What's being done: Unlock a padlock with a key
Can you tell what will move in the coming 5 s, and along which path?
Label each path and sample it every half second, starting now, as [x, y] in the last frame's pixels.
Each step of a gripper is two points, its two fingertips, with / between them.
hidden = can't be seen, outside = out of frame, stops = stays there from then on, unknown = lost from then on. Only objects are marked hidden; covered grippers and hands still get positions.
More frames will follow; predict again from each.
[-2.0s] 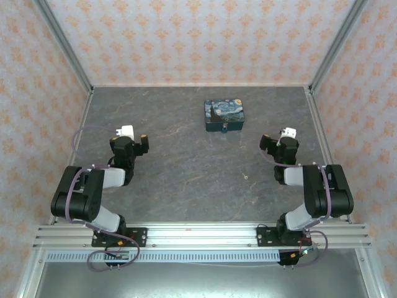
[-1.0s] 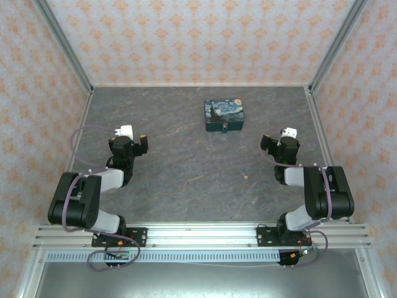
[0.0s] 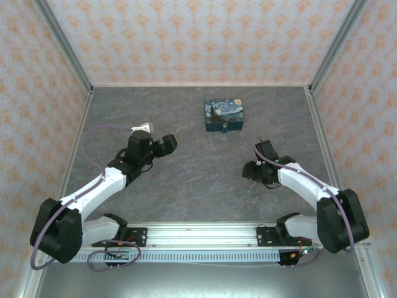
small silver key: hidden hidden hidden hidden [229, 146] [218, 143] [216, 142] [216, 142] [213, 139] stops
robot's left gripper: [155, 143]/[174, 138] [154, 144]/[173, 138] [153, 144]/[172, 138] [153, 145]/[172, 139] [166, 136]/[181, 131] [209, 129]/[215, 131] [215, 136]/[220, 138] [217, 138]/[218, 138] [214, 134]/[214, 134] stops
robot's right gripper: [243, 174]/[254, 175] [240, 175]/[246, 175] [242, 176]/[245, 176] [242, 177]/[242, 177] [231, 154]/[231, 154] [217, 145]/[217, 145] [216, 145]/[216, 145] [216, 144]/[216, 144] [221, 145]/[225, 139] [213, 145]/[216, 141] [212, 145]/[214, 142]

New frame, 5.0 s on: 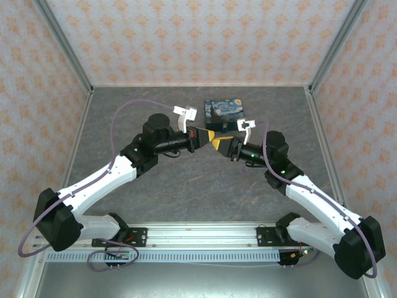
blue Starry Night tin box: [224, 115] [224, 115] [224, 115] [224, 115] [222, 115] [217, 118] [199, 136] [191, 136] stops
small blue padlock: [225, 129] [225, 129] [225, 129] [225, 129] [224, 129] [220, 132] [205, 151] [193, 151] stops
small silver key: [213, 139] [213, 139] [219, 141] [231, 143] [235, 144] [236, 144] [234, 146] [227, 147] [214, 142] [201, 134] [195, 132]
robot's left gripper: [214, 134]/[214, 134] [214, 134]/[214, 134] [201, 120]/[211, 123] [192, 118]/[208, 113] [199, 123]/[212, 118] [193, 134]/[204, 129] [178, 155]/[189, 151] [162, 148]/[175, 141] [158, 150]/[175, 146] [176, 163]/[191, 162] [181, 157]/[193, 157]
robot's right gripper: [212, 145]/[214, 142] [212, 144]/[213, 143] [218, 146]/[218, 146] [233, 147]/[233, 147] [233, 149]/[233, 149] [236, 149]/[236, 149] [233, 151]/[233, 151] [227, 152]/[227, 152] [206, 144]/[206, 144] [194, 135]/[194, 135] [194, 136]/[194, 136]

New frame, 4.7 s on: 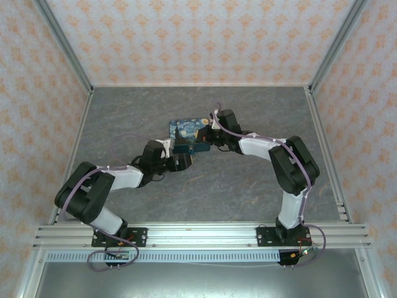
small silver key: [195, 132] [195, 132] [195, 132] [196, 132] [196, 132] [196, 132] [199, 140] [202, 150] [205, 159] [204, 160] [202, 159]
robot's left gripper: [178, 161]/[192, 160] [183, 156]/[195, 156] [186, 152]/[197, 152] [190, 148]/[199, 149] [191, 147]/[198, 147] [193, 147]/[198, 146] [194, 146]/[198, 146] [195, 146]/[198, 145] [196, 152]/[199, 150] [196, 155]/[198, 153] [195, 155]/[198, 153]
robot's right gripper: [194, 136]/[194, 136] [194, 137]/[194, 137] [194, 137]/[194, 137] [194, 137]/[194, 137] [194, 137]/[194, 137] [194, 136]/[194, 136] [195, 136]/[195, 136] [208, 139]/[208, 139] [209, 164]/[209, 164] [203, 164]/[203, 164] [201, 162]/[201, 162]

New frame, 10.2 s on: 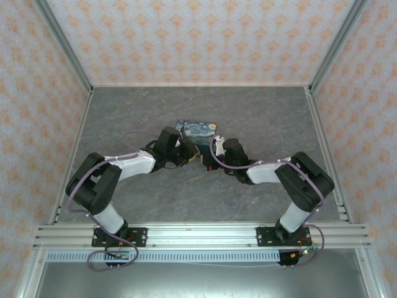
robot's right gripper: [198, 158]/[198, 158] [199, 162]/[199, 162] [199, 165]/[199, 165] [197, 163]/[197, 163] [196, 163]/[196, 163] [199, 163]/[203, 163] [201, 166]/[206, 160] [202, 171]/[204, 162] [198, 163]/[199, 158] [198, 159]/[199, 156] [198, 157]/[198, 157]

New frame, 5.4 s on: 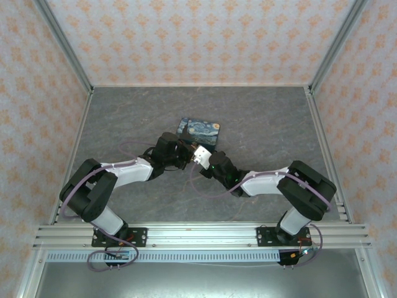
blue Starry Night tin box: [197, 136] [197, 137] [197, 142] [197, 146] stops
small blue padlock: hidden hidden [197, 155] [199, 161] [198, 163] [196, 165] stops
small silver key: hidden hidden [202, 160] [203, 165] [203, 168] [194, 172] stops
robot's left gripper: [197, 152]/[198, 151] [198, 153]/[198, 151] [190, 158]/[195, 151] [171, 153]/[181, 142] [175, 150]/[185, 140] [176, 150]/[184, 142] [175, 154]/[182, 147] stops
robot's right gripper: [198, 157]/[198, 157] [199, 157]/[199, 157] [201, 166]/[201, 166] [202, 168]/[202, 168] [201, 172]/[201, 172] [200, 163]/[208, 162] [202, 152]/[210, 150] [198, 162]/[206, 160] [194, 162]/[200, 161] [195, 162]/[199, 161] [199, 163]/[200, 163]

